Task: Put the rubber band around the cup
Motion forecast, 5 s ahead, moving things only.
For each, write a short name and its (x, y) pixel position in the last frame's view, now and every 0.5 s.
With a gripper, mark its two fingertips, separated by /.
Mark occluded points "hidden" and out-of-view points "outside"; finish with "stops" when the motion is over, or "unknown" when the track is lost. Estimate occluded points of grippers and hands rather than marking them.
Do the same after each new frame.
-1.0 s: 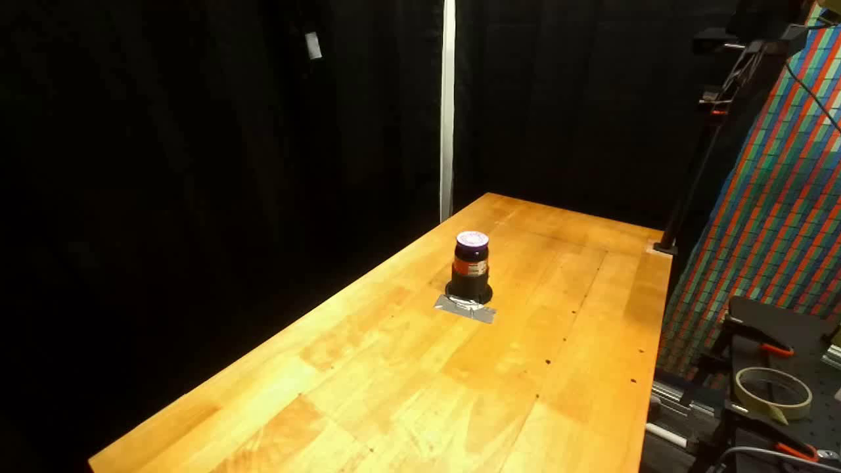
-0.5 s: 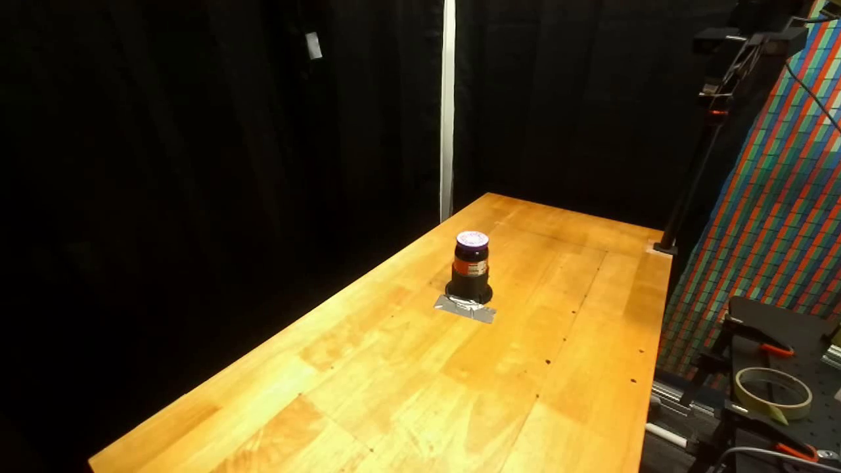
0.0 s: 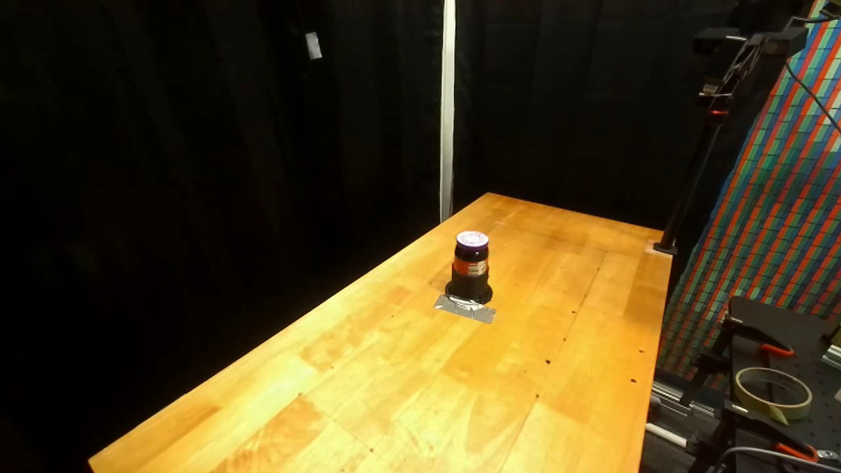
thin rubber band: (716, 96) (679, 110) (603, 142) (519, 176) (487, 202) (468, 225) (465, 239) (462, 237) (461, 240) (467, 239) (483, 259)
gripper: (718, 100)/(702, 107) (687, 110)/(675, 120) (601, 143)/(589, 159) (523, 172)/(504, 191) (483, 195)/(462, 213) (474, 220)/(453, 238) (475, 236)/(454, 254) (472, 233)/(450, 249) (471, 238)/(450, 254) (478, 234)/(456, 250) (510, 261)/(491, 280)

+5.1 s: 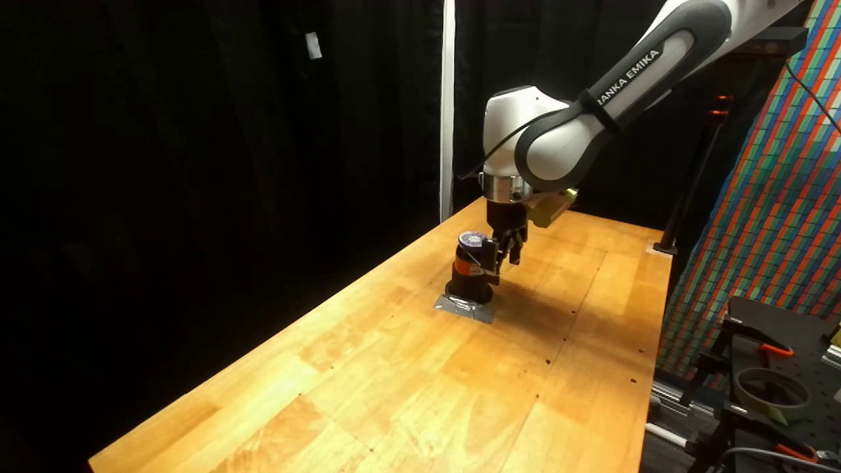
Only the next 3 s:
gripper: (513, 263)/(495, 283) (510, 254)/(490, 271) (507, 252)/(488, 268) (493, 259)/(485, 266) (495, 250)/(494, 251) (504, 248)/(503, 249) (515, 255)/(512, 257)

